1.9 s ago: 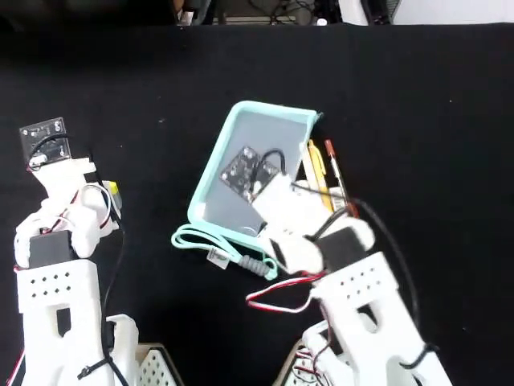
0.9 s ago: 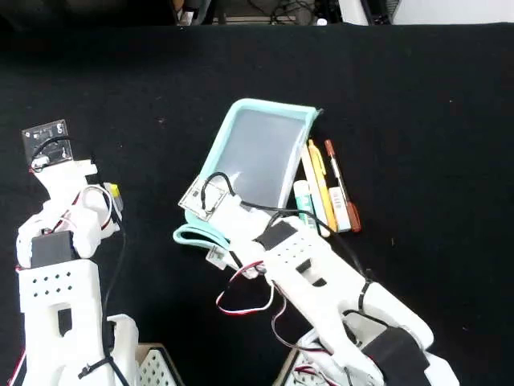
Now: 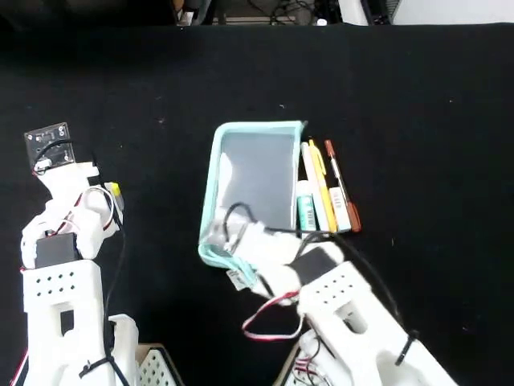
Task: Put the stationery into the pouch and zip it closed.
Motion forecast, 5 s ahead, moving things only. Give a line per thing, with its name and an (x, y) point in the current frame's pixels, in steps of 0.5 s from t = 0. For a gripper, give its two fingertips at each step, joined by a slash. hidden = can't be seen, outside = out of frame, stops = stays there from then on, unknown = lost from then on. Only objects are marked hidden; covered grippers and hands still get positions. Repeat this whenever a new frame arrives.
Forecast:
translucent mint zipper pouch: (252, 195) (251, 194) (251, 194) (251, 194) (249, 192) (238, 186) (232, 182) (231, 181) (232, 179) (240, 182) (247, 186)
right gripper: (263, 268)/(273, 256) (279, 263)/(291, 251) (286, 261)/(299, 249) (288, 260)/(299, 250) (287, 255)/(297, 247) (273, 237)/(286, 228) (261, 238)/(275, 228) (253, 256)/(263, 247) (252, 268)/(258, 261) (259, 277)/(263, 270) (261, 272)/(266, 265)

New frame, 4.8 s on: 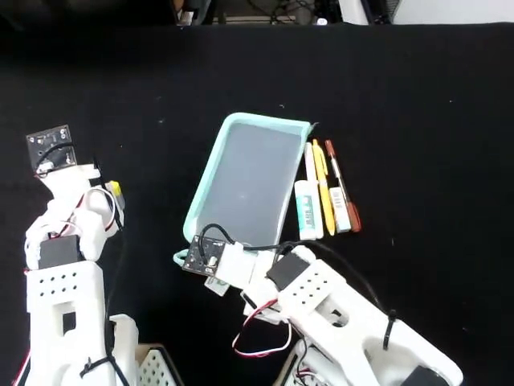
translucent mint zipper pouch: (246, 187) (250, 183) (247, 178) (250, 183) (250, 183) (248, 176) (241, 161) (236, 149) stops
right gripper: (259, 277)/(263, 270) (265, 265)/(271, 258) (264, 249)/(273, 239) (268, 258)/(283, 243) (274, 255)/(291, 241) (266, 250)/(283, 237) (255, 233)/(271, 221) (251, 225)/(268, 213) (249, 235)/(267, 226) (251, 236)/(270, 228) (247, 246)/(260, 240)

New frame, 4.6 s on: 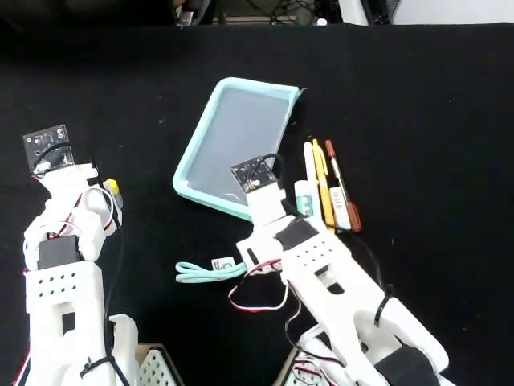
translucent mint zipper pouch: (236, 149) (236, 149) (238, 155) (239, 163) stops
right gripper: (251, 236)/(271, 228) (245, 249)/(258, 243) (254, 255)/(265, 248) (266, 258)/(278, 249) (269, 259)/(281, 249) (266, 258)/(279, 250) (267, 262)/(278, 254) (266, 259)/(277, 251) (265, 255)/(276, 247) (266, 251)/(274, 246) (266, 240)/(273, 235)

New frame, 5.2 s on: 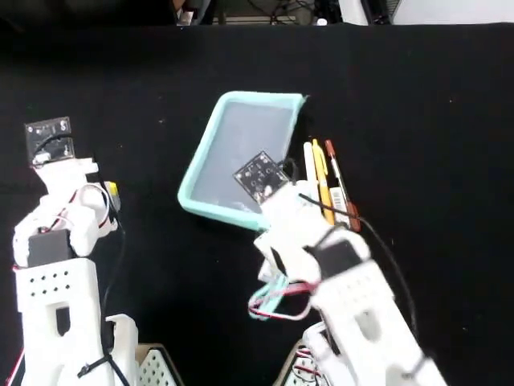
translucent mint zipper pouch: (240, 162) (244, 150) (232, 157) (223, 154) (214, 159) (194, 170) (194, 173) (197, 177) stops
left gripper: (100, 186)/(112, 183) (123, 129)/(136, 121) (157, 130)/(168, 126) (181, 156)/(192, 155) (157, 142)/(169, 139) (121, 142)/(148, 137) (123, 148)/(153, 149) (126, 148)/(156, 150) (127, 154)/(156, 158) (129, 160)/(157, 166) (130, 165)/(158, 173)
right gripper: (266, 234)/(272, 228) (259, 182)/(266, 175) (236, 159)/(243, 152) (226, 131)/(233, 125) (215, 126)/(222, 121) (183, 174)/(190, 166) (182, 177)/(189, 170) (179, 182)/(186, 175) stops

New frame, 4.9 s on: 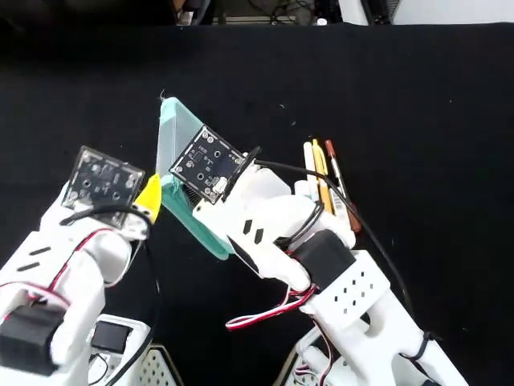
translucent mint zipper pouch: (197, 178) (197, 178) (196, 179) (196, 177) (197, 172) (195, 162) (205, 158) (207, 155) (204, 158) (198, 162) (201, 169)
left gripper: (130, 165)/(157, 173) (131, 164)/(161, 175) (141, 168)/(166, 179) (154, 175)/(168, 181) (163, 176)/(169, 179) (157, 175)/(164, 179) (153, 170)/(159, 173) (147, 159)/(154, 160) (135, 157)/(142, 157) (131, 155)/(137, 155) (145, 159)/(152, 160)
right gripper: (179, 182)/(186, 175) (179, 182)/(186, 175) (178, 182)/(185, 175) (179, 181)/(186, 174) (181, 179)/(187, 171) (198, 191)/(204, 183) (260, 168)/(267, 162) (279, 145)/(286, 140) (285, 139)/(292, 134) (272, 150)/(279, 144) (271, 155)/(280, 147)

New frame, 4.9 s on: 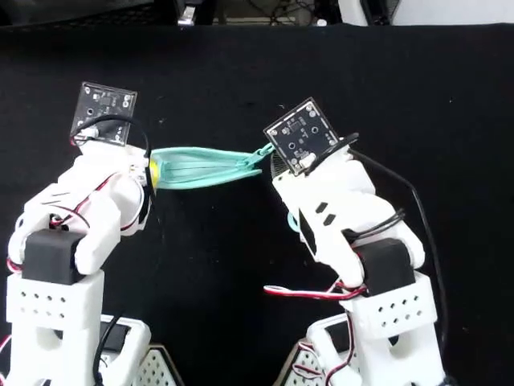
green and white glue stick: hidden hidden (305, 211) hidden (304, 211) (301, 211) (307, 233) (313, 262) (313, 272) stops
right gripper: (272, 150)/(279, 144) (264, 178)/(283, 159) (274, 211)/(298, 182) (296, 195)/(320, 183) (300, 193)/(320, 188) (294, 195)/(310, 191) (296, 215)/(310, 209) (295, 237)/(311, 229) (292, 249)/(311, 240) (292, 255)/(313, 246) (295, 256)/(313, 247)

